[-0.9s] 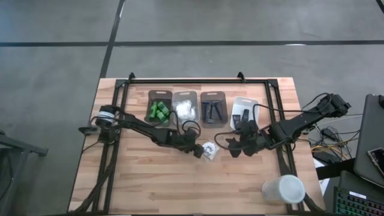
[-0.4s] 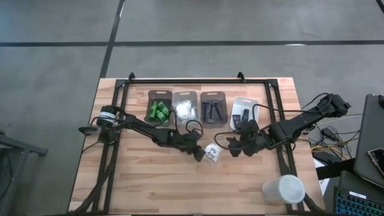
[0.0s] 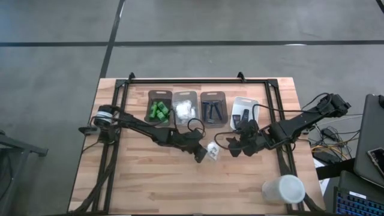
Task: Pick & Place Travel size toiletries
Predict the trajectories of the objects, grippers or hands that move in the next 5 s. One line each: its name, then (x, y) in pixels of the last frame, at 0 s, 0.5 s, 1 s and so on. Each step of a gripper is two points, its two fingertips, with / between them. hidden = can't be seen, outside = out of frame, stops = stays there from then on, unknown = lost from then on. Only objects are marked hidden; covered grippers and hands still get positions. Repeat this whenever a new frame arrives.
small white plastic packet: (212, 151) (197, 115) (188, 108) (187, 110) stops
robot's left gripper: (207, 151)/(207, 151) (197, 114)/(197, 114) (187, 101)/(187, 101) (183, 113)/(185, 115) (179, 108)/(182, 110) (171, 117)/(172, 120) (175, 128)/(173, 133) (156, 130)/(153, 134) (146, 127)/(143, 132) stops
robot's right gripper: (227, 138)/(233, 132) (226, 140)/(233, 132) (227, 137)/(234, 130) (227, 136)/(234, 130) (227, 137)/(234, 129) (233, 149)/(234, 136) (235, 162)/(228, 149) (238, 148)/(231, 138) (247, 143)/(239, 131) (250, 141)/(242, 130) (250, 141)/(242, 130)

